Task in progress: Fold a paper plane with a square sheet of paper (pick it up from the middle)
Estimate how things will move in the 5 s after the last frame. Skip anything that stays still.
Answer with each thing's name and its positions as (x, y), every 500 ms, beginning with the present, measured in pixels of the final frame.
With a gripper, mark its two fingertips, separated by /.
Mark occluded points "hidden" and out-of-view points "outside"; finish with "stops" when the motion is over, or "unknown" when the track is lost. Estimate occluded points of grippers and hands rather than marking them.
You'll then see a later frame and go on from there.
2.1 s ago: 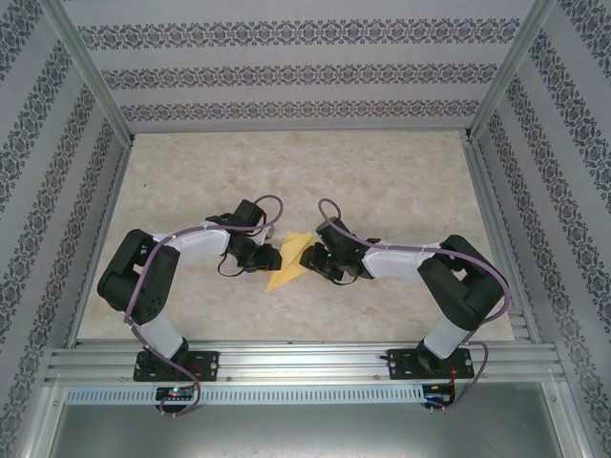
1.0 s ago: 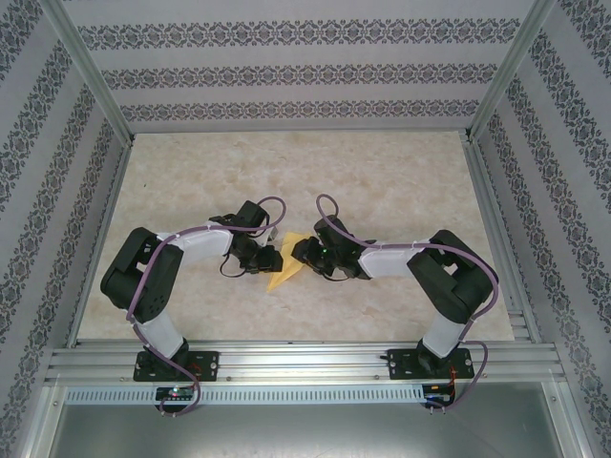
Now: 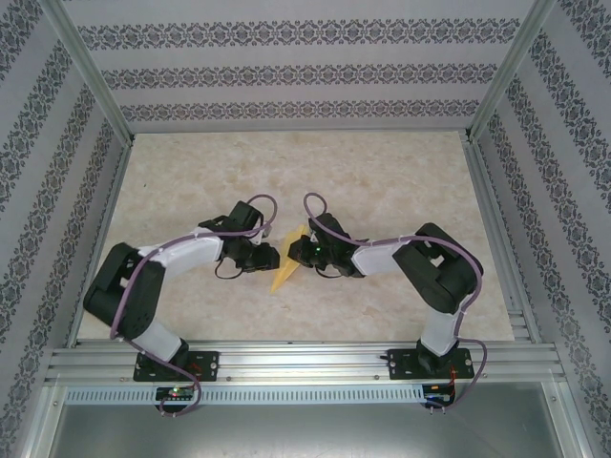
yellow paper sheet: (290, 253) (312, 256) (325, 261) (304, 269) (300, 268) stops
robot's left gripper: (268, 268)/(277, 267) (231, 244)/(244, 241) (202, 246)/(219, 241) (201, 249)/(219, 243) (219, 256)/(238, 250) (253, 267)/(270, 262) (264, 274)/(280, 269) (271, 276)/(287, 271) (277, 273)/(291, 267) (280, 276)/(292, 269) (287, 274)/(298, 267)
robot's right gripper: (289, 254)/(290, 254) (342, 225)/(345, 225) (321, 260)/(323, 259) (290, 273)/(305, 267) (292, 244)/(319, 243) (304, 265)/(309, 266) (305, 274)/(307, 274) (308, 279)/(310, 280) stops

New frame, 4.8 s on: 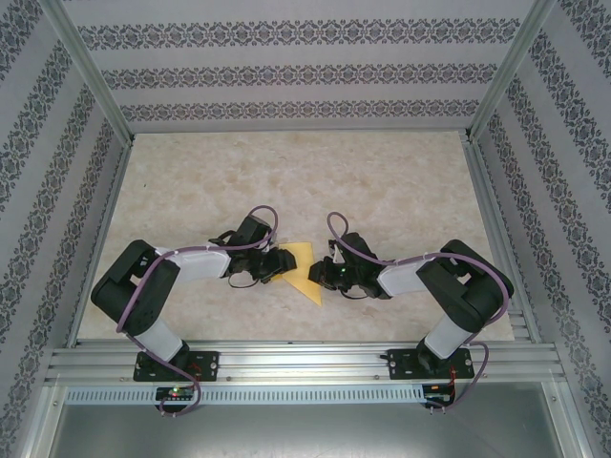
robot's left gripper: (283, 275)/(295, 269) (291, 270)/(299, 265) (290, 266)/(300, 259) (294, 269)/(300, 264) (294, 266)/(294, 266) (293, 264)/(293, 263) (292, 263)/(292, 263) (291, 264)/(291, 264) (290, 264)/(290, 264) (276, 264)/(288, 255) (250, 252)/(267, 240)
robot's right gripper: (307, 278)/(309, 279) (306, 277)/(309, 279) (307, 276)/(310, 278) (307, 276)/(310, 278) (318, 268)/(323, 270) (309, 287)/(322, 279) (300, 283)/(312, 274) (297, 292)/(308, 281) (300, 282)/(302, 279) (306, 277)/(306, 277) (289, 278)/(289, 277)

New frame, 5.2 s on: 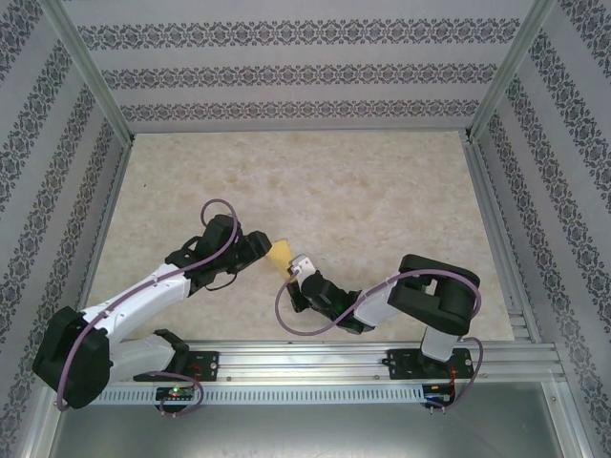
robot's left gripper: (250, 256)/(267, 245) (260, 258)/(274, 249) (273, 262)/(286, 254) (281, 257)/(294, 249) (283, 257)/(296, 250) (282, 254)/(297, 247) (283, 252)/(298, 246) (257, 246)/(278, 234) (263, 257)/(280, 247) (268, 259)/(279, 252) (258, 256)/(274, 247)

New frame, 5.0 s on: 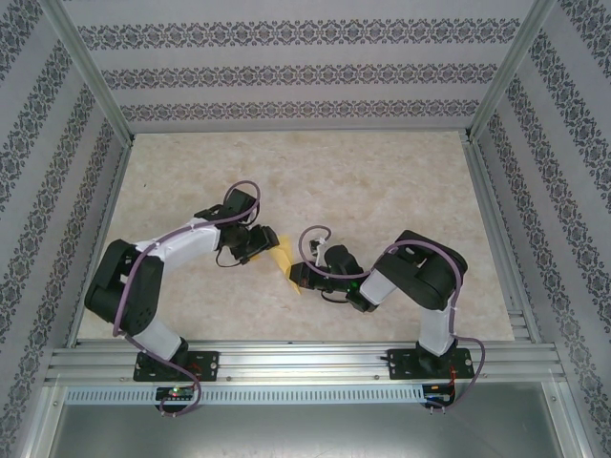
robot's left gripper: (258, 256)/(274, 247) (272, 254)/(274, 252) (284, 252)/(286, 251) (287, 256)/(289, 255) stops
robot's right gripper: (287, 274)/(287, 274) (288, 271)/(289, 271) (289, 271)/(289, 271) (288, 270)/(288, 271) (290, 271)/(293, 273) (294, 279)/(295, 280) (292, 285)/(295, 287) (298, 284)/(303, 285) (288, 279)/(294, 281) (288, 286)/(291, 286) (293, 288)/(295, 289)

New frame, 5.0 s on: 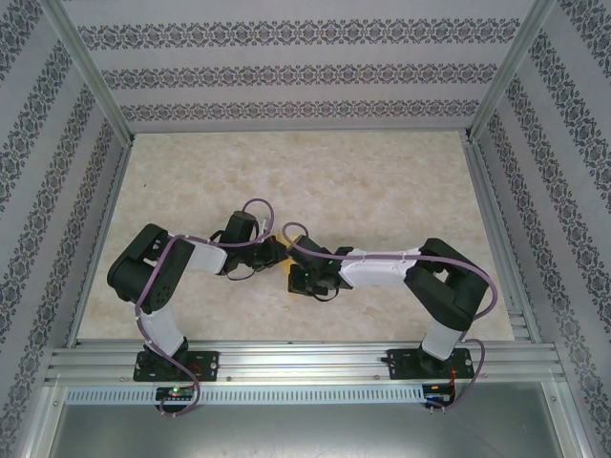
yellow paper sheet: (288, 259) (288, 259) (289, 259) (290, 259) (291, 264) (293, 269) stops
robot's left gripper: (288, 257)/(289, 257) (289, 257)/(289, 257) (289, 257)/(289, 257) (289, 257)/(289, 257) (289, 258)/(289, 257) (289, 258)/(290, 257) (290, 257)/(291, 257) (291, 255)/(292, 254) (285, 227)/(286, 226) (281, 246)/(283, 245) (293, 272)/(295, 271)
robot's right gripper: (292, 288)/(295, 289) (281, 274)/(284, 275) (283, 285)/(285, 285) (286, 289)/(287, 289) (287, 297)/(288, 298) (287, 307)/(289, 308) (293, 307)/(294, 307) stops

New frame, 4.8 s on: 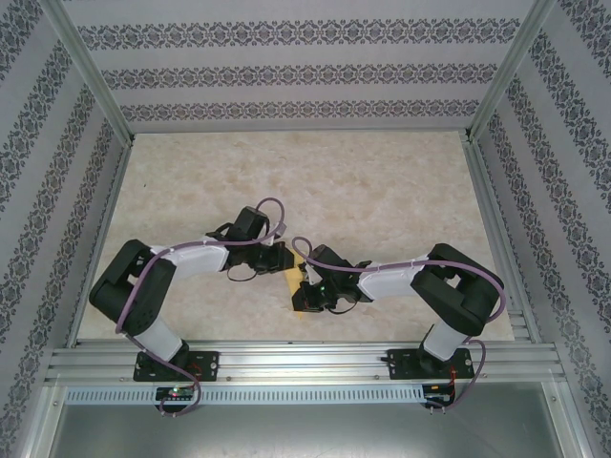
robot's left gripper: (293, 266)/(295, 266) (294, 272)/(295, 271) (295, 271)/(296, 271) (295, 272)/(296, 272) (295, 272)/(296, 271) (295, 272)/(296, 271) (287, 256)/(297, 253) (272, 256)/(292, 254) (274, 265)/(283, 264) (269, 267)/(272, 267) (266, 263)/(284, 261)
robot's right gripper: (295, 309)/(296, 310) (294, 310)/(296, 310) (296, 310)/(298, 311) (300, 314)/(303, 315) (299, 315)/(301, 315) (300, 321)/(302, 321) (323, 290)/(336, 292) (327, 275)/(341, 280) (309, 273)/(322, 277) (290, 278)/(303, 281) (303, 272)/(318, 276)

